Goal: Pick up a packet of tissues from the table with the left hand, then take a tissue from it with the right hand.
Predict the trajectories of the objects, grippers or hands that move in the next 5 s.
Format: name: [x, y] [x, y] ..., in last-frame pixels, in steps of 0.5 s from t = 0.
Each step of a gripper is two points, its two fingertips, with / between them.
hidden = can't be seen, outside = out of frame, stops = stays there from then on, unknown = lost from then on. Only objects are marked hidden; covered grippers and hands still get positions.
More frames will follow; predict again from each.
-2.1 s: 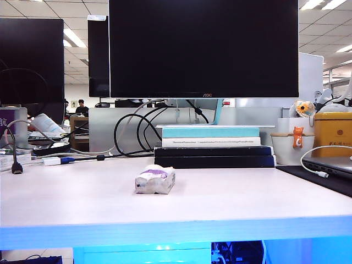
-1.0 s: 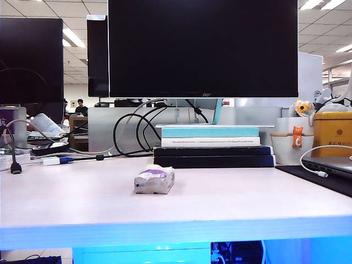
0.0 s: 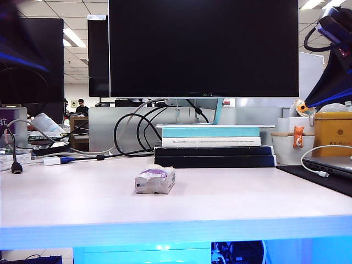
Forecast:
white and purple tissue packet: [155, 180] [155, 180] [155, 180] [155, 180] [155, 180] [167, 174] [192, 154] [216, 113] [236, 81] [247, 74] [254, 66]
folded beige tissue: [156, 174] [156, 174] [156, 174] [156, 174] [156, 174] hidden hidden [218, 107] [239, 73] [249, 66] [257, 58]
robot's left gripper: [43, 60]/[43, 60] [82, 94]/[122, 78] [136, 145]/[178, 138] [133, 169]/[176, 166] [146, 185]/[190, 184] [159, 186]/[185, 186] [183, 163]/[203, 168] [199, 126]/[213, 131] [221, 93]/[232, 92] [231, 84]/[240, 79] [237, 76]/[247, 68]
robot's right gripper: [306, 103]/[308, 104] [307, 103]/[308, 104] [307, 103]/[309, 104] [310, 102]/[312, 103] [310, 102]/[312, 103] [310, 102]/[312, 103] [308, 102]/[310, 103] [275, 65]/[280, 79] [271, 44]/[273, 59] [271, 29]/[271, 44] [272, 19]/[270, 36]

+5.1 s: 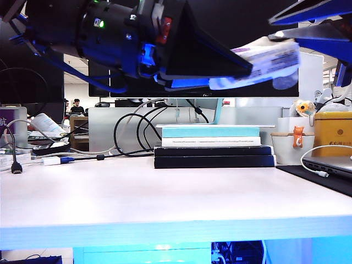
white and purple tissue packet: [255, 65] [254, 70] [255, 63] [249, 79] [229, 110] [151, 121] [121, 146] [117, 158] [118, 183] stops
folded beige tissue: [257, 57] [257, 61] [259, 54] [260, 70] [265, 98] [261, 120] [254, 168] [255, 181] [251, 184] stops
robot's left gripper: [239, 75]/[248, 67] [239, 80]/[248, 72] [241, 70]/[251, 61] [240, 70]/[248, 63] [217, 109]/[227, 108] [148, 115]/[158, 115] [113, 149]/[123, 146] [108, 158]/[127, 150] [99, 142]/[127, 126] [21, 51]/[46, 44] outside
robot's right gripper: [271, 21]/[270, 37] [269, 28]/[269, 44] [272, 31]/[271, 36] [271, 64]/[272, 67] [277, 73]/[278, 75] [268, 105]/[269, 106] [259, 154]/[260, 156] [252, 153]/[273, 174] [253, 112]/[270, 131] [324, 36]/[341, 44] outside

